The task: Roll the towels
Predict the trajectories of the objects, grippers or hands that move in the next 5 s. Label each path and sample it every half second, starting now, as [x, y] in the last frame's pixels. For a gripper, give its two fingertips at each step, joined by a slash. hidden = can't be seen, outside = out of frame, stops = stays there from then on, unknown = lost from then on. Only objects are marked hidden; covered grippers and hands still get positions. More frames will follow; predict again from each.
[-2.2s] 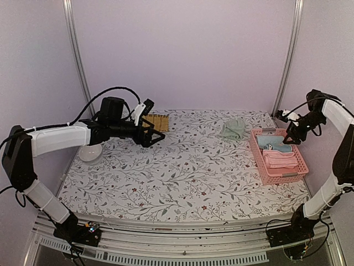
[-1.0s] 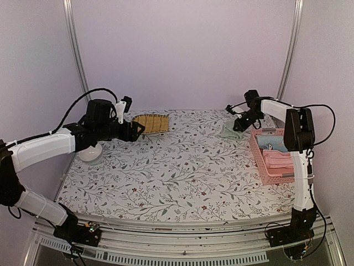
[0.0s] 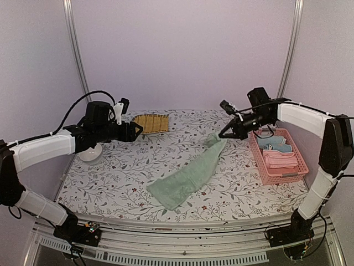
green panda towel: [189, 176] [192, 182] [195, 187] [194, 184] [188, 151] [200, 167] [195, 177] stops
robot's left gripper: [130, 127]/[142, 129] [145, 159]/[154, 160] [159, 170]/[167, 171] [171, 176]/[177, 177] [168, 149]/[168, 149] [170, 179]/[174, 184] [149, 159]/[157, 163] [140, 179]/[147, 180] [140, 178]/[144, 178] [145, 178]/[150, 179] [148, 177]/[148, 177]
robot's right gripper: [219, 135]/[219, 135] [232, 168]/[233, 161] [226, 172]/[230, 164] [229, 180]/[230, 178] [218, 134]/[218, 134] [225, 136]/[226, 135] [230, 157]/[230, 155] [229, 158]/[229, 157] stops

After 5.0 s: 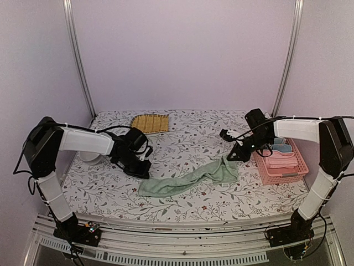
green panda towel: [193, 178] [195, 123] [195, 168] [195, 168] [195, 168] [196, 168] [195, 168] [190, 154] [185, 120] [184, 149] [182, 175]
robot's left gripper: [147, 177]/[147, 177] [137, 121]/[137, 121] [142, 173]/[148, 175] [141, 180]/[149, 184] [144, 179]/[153, 186] [141, 175]/[147, 180] [143, 171]/[146, 172] [137, 155]/[138, 156] [123, 106]/[123, 106] [122, 132]/[123, 132] [129, 144]/[131, 144]
robot's right gripper: [228, 159]/[228, 158] [238, 112]/[239, 111] [239, 156]/[239, 155] [238, 155]/[238, 154] [238, 155]/[238, 154] [238, 154]/[238, 154] [238, 154]/[238, 154] [236, 141]/[237, 140] [240, 101]/[240, 101] [251, 141]/[250, 139] [229, 135]/[231, 133]

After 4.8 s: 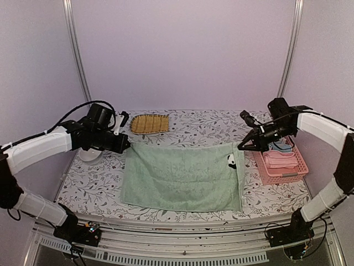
green panda towel: [184, 177] [179, 170] [179, 170] [179, 170] [179, 170] [178, 170] [178, 172] [176, 177] stops
robot's left gripper: [129, 145]/[129, 145] [127, 138]/[134, 138] [136, 161]/[137, 161] [128, 165]/[128, 165] [130, 164]/[130, 164] [128, 186]/[128, 186] [125, 193]/[125, 193] [118, 195]/[118, 195] [110, 161]/[119, 158] [119, 157]/[125, 156] [118, 158]/[125, 157]
robot's right gripper: [239, 147]/[239, 147] [233, 128]/[237, 126] [218, 150]/[220, 146] [220, 134]/[228, 124] [221, 161]/[222, 158] [226, 185]/[227, 182] [228, 187]/[228, 185] [231, 192]/[232, 189] [230, 150]/[233, 148] [228, 151]/[231, 149] [224, 151]/[228, 149]

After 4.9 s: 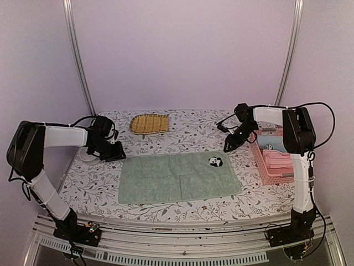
green panda towel: [178, 177] [178, 177] [179, 177] [180, 176] [180, 176] [180, 176] [180, 175] [182, 170] [183, 162] [183, 165] [184, 171]
robot's left gripper: [119, 158]/[125, 157] [118, 160]/[125, 159] [117, 159]/[126, 158] [121, 155]/[128, 154] [123, 156]/[131, 156] [125, 156]/[131, 157] [129, 155]/[130, 155] [129, 147]/[129, 147] [128, 141]/[128, 141] [126, 147]/[126, 147] [127, 157]/[127, 157]
robot's right gripper: [224, 151]/[228, 149] [221, 152]/[223, 150] [224, 150]/[224, 150] [225, 149]/[225, 148] [225, 149]/[225, 148] [224, 149]/[225, 148] [225, 149]/[225, 148] [226, 142]/[227, 142] [230, 132]/[231, 132] [233, 141]/[234, 141] [238, 150]/[238, 150]

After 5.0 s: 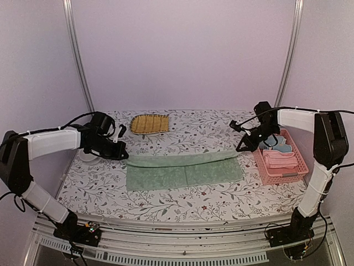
robot's left gripper: [127, 157]/[127, 157] [127, 166]/[127, 166] [129, 175]/[129, 175] [129, 179]/[129, 179] [129, 171]/[129, 171] [132, 188]/[132, 188] [128, 177]/[134, 177] [139, 167]/[139, 167] [134, 168]/[135, 168] [135, 160]/[140, 160] [132, 184]/[132, 184]
robot's right gripper: [237, 149]/[237, 149] [239, 158]/[239, 158] [239, 175]/[239, 174] [239, 179]/[240, 179] [240, 168]/[241, 167] [242, 173]/[242, 172] [239, 161]/[240, 156] [231, 160]/[233, 158] [229, 173]/[233, 168] [230, 163]/[233, 158] [231, 186]/[232, 185]

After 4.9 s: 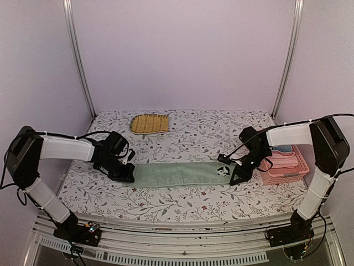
green panda towel: [182, 175] [181, 175] [177, 176] [177, 176] [178, 174] [179, 170] [179, 169] [179, 169] [179, 169] [181, 169] [189, 163]
robot's left gripper: [134, 181]/[134, 181] [132, 185]/[132, 185] [130, 192]/[130, 192] [136, 168]/[138, 168] [133, 180]/[133, 180] [134, 179]/[134, 179] [138, 174]/[138, 174] stops
robot's right gripper: [230, 184]/[231, 183] [234, 188]/[234, 187] [240, 179]/[241, 176] [224, 138]/[227, 133] [222, 160]/[223, 160] [220, 150]/[222, 149] [223, 145]/[226, 143] [226, 151]/[230, 149] [226, 153]/[230, 150] [228, 152]/[230, 151] [238, 143]/[238, 143]

